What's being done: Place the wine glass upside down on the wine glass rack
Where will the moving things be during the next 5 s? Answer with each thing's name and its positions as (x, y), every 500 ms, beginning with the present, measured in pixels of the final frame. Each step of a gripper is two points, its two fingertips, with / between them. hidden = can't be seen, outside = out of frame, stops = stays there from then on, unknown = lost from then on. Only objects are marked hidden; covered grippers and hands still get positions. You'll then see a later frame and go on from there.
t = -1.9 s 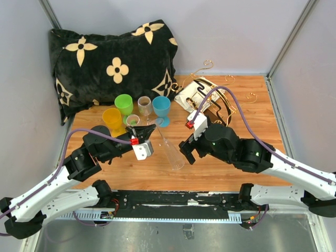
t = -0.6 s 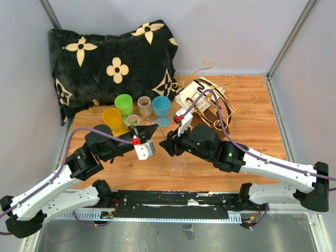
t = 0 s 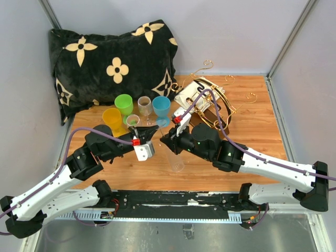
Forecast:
clear champagne flute: (172, 149) (176, 146) (191, 153) (207, 160) (218, 154) (228, 148) (214, 146) (199, 143) (193, 140) (201, 136) (209, 134)
robot's left gripper: (159, 127)/(159, 127) (154, 115)/(161, 136) (155, 115)/(166, 138) (160, 119)/(173, 137) (157, 120)/(172, 135) (155, 120)/(170, 134) (154, 120)/(169, 134) (151, 119)/(167, 133) (139, 116)/(158, 126) (140, 119)/(158, 129) (140, 119)/(158, 129)
robot's right gripper: (161, 138)/(162, 137) (166, 134)/(167, 134) (185, 145)/(185, 144) (200, 151)/(201, 151) (212, 145)/(213, 145) (226, 137)/(227, 137) (208, 137)/(209, 137) (197, 134)/(197, 134) (185, 130)/(186, 130) (195, 130)/(196, 130) (207, 122)/(207, 122)

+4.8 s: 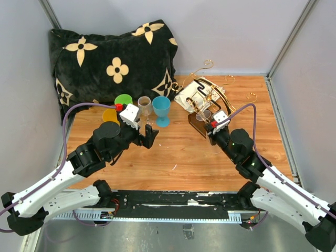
clear champagne flute: (209, 133) (209, 134) (208, 134) (210, 137) (216, 135) (218, 132) (222, 132) (226, 131) (223, 132) (222, 132) (221, 129)
robot's right gripper: (205, 124)/(205, 124) (210, 120)/(211, 120) (207, 121)/(207, 121) (206, 131)/(206, 130) (215, 123)/(215, 123) (219, 119)/(219, 119) (226, 116)/(226, 116) (232, 119)/(233, 119) (223, 122)/(223, 122) (221, 121)/(223, 121) (218, 123)/(234, 120)

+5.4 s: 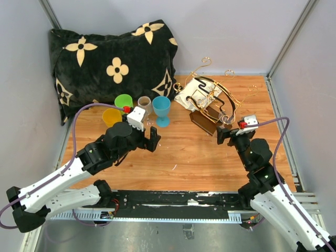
clear champagne flute: (220, 129) (220, 129) (220, 129) (220, 129) (220, 129) (220, 129) (220, 129) (220, 129) (220, 129) (221, 129) (226, 123)
robot's left gripper: (142, 127)/(160, 135) (141, 132)/(160, 138) (140, 133)/(158, 137) (135, 127)/(155, 130) (127, 124)/(148, 124) (124, 133)/(144, 131) (122, 131)/(142, 129) (120, 130)/(141, 128) stops
robot's right gripper: (218, 126)/(237, 121) (221, 138)/(241, 131) (219, 141)/(237, 131) (188, 151)/(202, 133) (178, 152)/(192, 137) (178, 153)/(193, 139) (185, 126)/(203, 114) (195, 103)/(216, 98) (204, 97)/(216, 100) (207, 95)/(214, 97) (210, 94)/(211, 94)

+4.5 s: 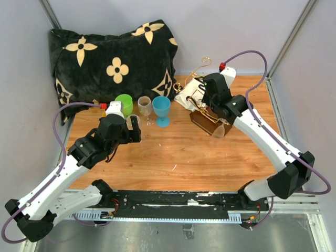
clear champagne flute: (220, 129) (226, 123) (232, 116) (237, 109) (239, 107) stops
gold wine glass rack: (212, 102) (214, 98) (216, 94) (216, 90) stops
white cloth: (197, 93) (197, 91) (196, 90) (195, 88) stops
robot's left gripper: (119, 131)/(140, 130) (119, 131)/(140, 130) (120, 131)/(140, 130) (120, 131)/(140, 130) (120, 131)/(140, 130) (122, 131)/(143, 130) (122, 134)/(142, 132) (123, 129)/(142, 127) (123, 126)/(141, 124) (127, 123)/(144, 122) (128, 123)/(142, 122)
robot's right gripper: (207, 95)/(214, 97) (210, 94)/(211, 94) (214, 89)/(216, 89) (217, 81)/(219, 81) (215, 80)/(228, 77) (222, 84)/(244, 79) (191, 127)/(208, 113) (189, 144)/(206, 131) (190, 143)/(207, 130) (191, 143)/(207, 130) (192, 143)/(209, 131)

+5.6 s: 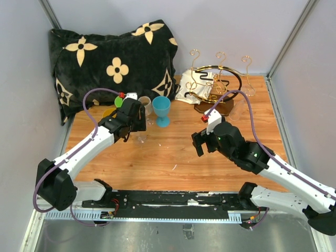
clear wine glass: (137, 128) (142, 133) (148, 136) (153, 137) (157, 136) (160, 133) (162, 132) (165, 131) (167, 130) (170, 128) (173, 135)
robot's left gripper: (128, 125)/(143, 124) (135, 129)/(150, 130) (139, 132)/(154, 134) (148, 133)/(163, 136) (152, 131)/(166, 135) (154, 127)/(168, 130) (157, 126)/(171, 128) (158, 124)/(171, 126) (159, 124)/(172, 125) (156, 124)/(173, 126) (151, 120)/(168, 124)
robot's right gripper: (193, 142)/(211, 131) (195, 142)/(213, 132) (193, 141)/(211, 135) (187, 143)/(204, 142) (181, 144)/(194, 146) (176, 143)/(183, 146) (174, 141)/(177, 143) (175, 141)/(176, 142) (179, 141)/(179, 141) (183, 141)/(183, 141) (189, 142)/(189, 142)

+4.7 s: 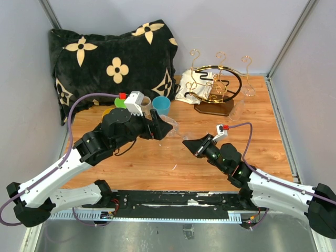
clear wine glass: (171, 128) (174, 137) (177, 143) (176, 156) (176, 170) (177, 178) (176, 178) (175, 178) (175, 178) (175, 177) (178, 173)
robot's left gripper: (155, 123)/(172, 125) (145, 116)/(163, 121) (137, 115)/(156, 123) (137, 115)/(156, 126) (147, 119)/(161, 135) (158, 131)/(163, 151) (169, 136)/(170, 153) (173, 139)/(172, 150) (174, 145)/(174, 150) (174, 148)/(174, 150) (173, 146)/(173, 147)
robot's right gripper: (184, 141)/(184, 141) (195, 138)/(195, 138) (200, 134)/(201, 134) (192, 141)/(192, 140) (185, 147)/(185, 146) (183, 152)/(183, 152) (181, 152)/(180, 151) (179, 150)/(178, 150) (176, 150)/(176, 149) (176, 151)/(176, 148) (178, 154)/(175, 143)

